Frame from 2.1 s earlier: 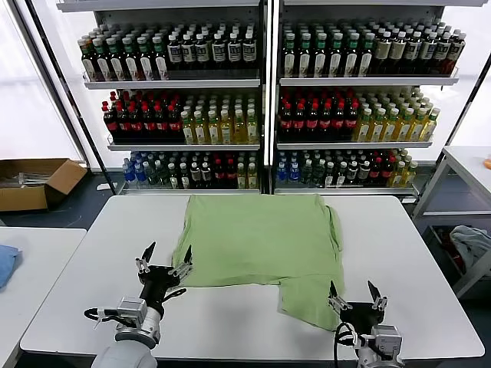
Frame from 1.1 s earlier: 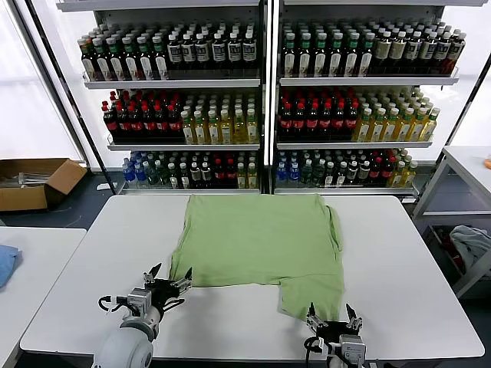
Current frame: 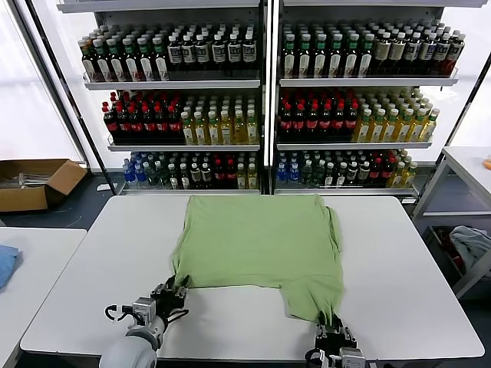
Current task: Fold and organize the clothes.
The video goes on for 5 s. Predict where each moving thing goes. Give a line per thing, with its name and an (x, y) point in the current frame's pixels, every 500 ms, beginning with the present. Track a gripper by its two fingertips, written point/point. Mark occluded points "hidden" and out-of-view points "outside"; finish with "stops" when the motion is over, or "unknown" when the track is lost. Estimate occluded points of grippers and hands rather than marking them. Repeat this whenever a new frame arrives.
green polo shirt: (263, 245) (264, 245) (262, 234) (261, 225) (260, 222) (259, 221) (259, 222) (259, 222) (259, 222) (259, 224) (259, 230)
robot's left gripper: (176, 281)/(188, 282) (187, 281)/(188, 281) (183, 246)/(185, 247) (189, 219)/(191, 219) (194, 213)/(195, 213) (181, 213)/(195, 212) (173, 221)/(199, 222) (173, 228)/(199, 229) (171, 229)/(196, 230) (180, 236)/(191, 237) (182, 242)/(183, 243)
robot's right gripper: (332, 319)/(326, 318) (331, 290)/(329, 290) (333, 247)/(331, 247) (322, 217)/(320, 217) (314, 210)/(310, 210) (318, 206)/(298, 203) (341, 224)/(313, 221) (349, 236)/(320, 232) (342, 247)/(320, 244) (333, 255)/(327, 254) (332, 258)/(329, 258)

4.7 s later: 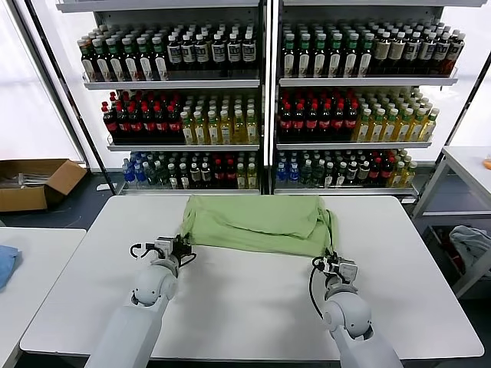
green polo shirt: (259, 225) (259, 233) (263, 259) (265, 273) (266, 280) stops
robot's left gripper: (182, 238)/(188, 239) (180, 248)/(182, 248) (176, 283)/(178, 283) (178, 309)/(185, 310) (171, 258)/(198, 263) (181, 226)/(208, 233) (173, 224)/(198, 231) (174, 232)/(198, 237) (179, 239)/(200, 244) (189, 246)/(196, 248) (194, 247)/(195, 247)
robot's right gripper: (331, 257)/(329, 256) (336, 261)/(334, 260) (353, 303)/(350, 303) (369, 302)/(351, 299) (381, 242)/(347, 238) (347, 202)/(320, 203) (331, 199)/(306, 200) (322, 207)/(298, 208) (316, 214)/(295, 215) (309, 219)/(301, 220) (308, 218)/(307, 218)

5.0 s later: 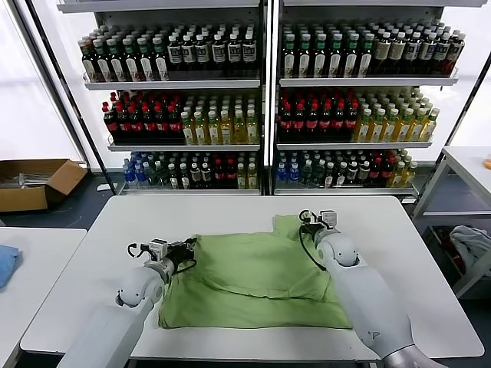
green polo shirt: (264, 278) (262, 272) (259, 273) (259, 284) (259, 290) (260, 292) (261, 293) (261, 293) (261, 293) (242, 289) (202, 281)
robot's left gripper: (194, 247)/(195, 247) (192, 225)/(193, 226) (191, 229)/(192, 229) (188, 250)/(189, 250) (188, 265)/(190, 266) (188, 263)/(197, 266) (167, 251)/(194, 256) (160, 270)/(190, 271) (163, 279)/(187, 279) (169, 277)/(176, 277) (123, 255)/(125, 255)
robot's right gripper: (308, 218)/(307, 218) (309, 201)/(307, 201) (315, 222)/(313, 222) (335, 255)/(333, 255) (340, 276)/(338, 276) (349, 282)/(339, 281) (372, 257)/(341, 253) (370, 254)/(335, 250) (367, 251)/(331, 248) (366, 250)/(330, 247) (362, 247)/(327, 244)

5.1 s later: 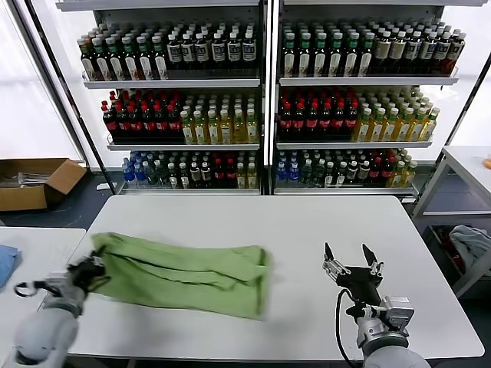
green polo shirt: (180, 278) (161, 273) (153, 271) (160, 272) (165, 272) (165, 272) (165, 272) (165, 272) (165, 272) (163, 271) (148, 268)
robot's left gripper: (100, 247)/(102, 247) (68, 225)/(70, 225) (149, 240)/(151, 240) (183, 253)/(184, 254) (201, 263)/(210, 265) (201, 243)/(226, 245) (138, 234)/(168, 234) (121, 249)/(149, 248) (119, 260)/(146, 258) (129, 264)/(142, 263) (132, 262)/(134, 262)
robot's right gripper: (361, 246)/(326, 243) (363, 247)/(327, 244) (376, 256)/(339, 251) (373, 262)/(337, 257) (363, 263)/(328, 259) (358, 261)/(323, 258) (350, 255)/(316, 253) (348, 255)/(313, 254) stops

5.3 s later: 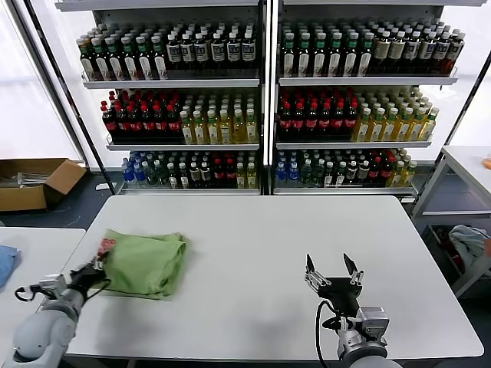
green polo shirt: (140, 265) (78, 250) (130, 253) (182, 256) (220, 265) (227, 274) (226, 273) (228, 273) (241, 272) (266, 267) (285, 264)
robot's left gripper: (104, 253)/(107, 253) (41, 228)/(43, 228) (160, 237)/(162, 237) (220, 252)/(222, 253) (240, 245)/(252, 248) (194, 236)/(223, 239) (168, 234)/(198, 236) (163, 237)/(193, 238) (162, 236)/(192, 236) (165, 237)/(196, 237) (166, 241)/(196, 241)
robot's right gripper: (342, 256)/(307, 256) (339, 256)/(305, 256) (352, 266)/(317, 264) (349, 272)/(314, 269) (338, 274)/(304, 271) (305, 272)/(277, 266) (278, 282)/(254, 276) (264, 284)/(255, 283) (283, 270)/(281, 270) (341, 252)/(329, 253) (321, 241)/(293, 247)

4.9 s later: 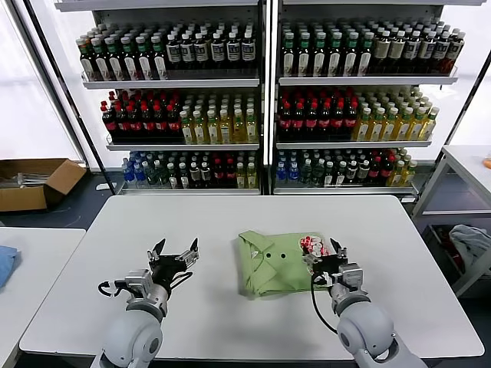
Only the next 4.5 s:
robot's left gripper: (166, 240)/(197, 240) (170, 245)/(200, 244) (169, 247)/(199, 246) (168, 250)/(199, 249) (166, 253)/(196, 252) (167, 252)/(197, 251) (167, 251)/(198, 251) (163, 243)/(195, 242) (163, 233)/(195, 232) (160, 231)/(193, 230)
robot's right gripper: (329, 240)/(302, 245) (296, 252)/(268, 262) (290, 268)/(262, 277) (291, 252)/(262, 259) (293, 234)/(265, 236) (291, 246)/(264, 248) (289, 251)/(263, 252) (320, 229)/(290, 232) (386, 237)/(352, 237) (398, 246)/(362, 244)

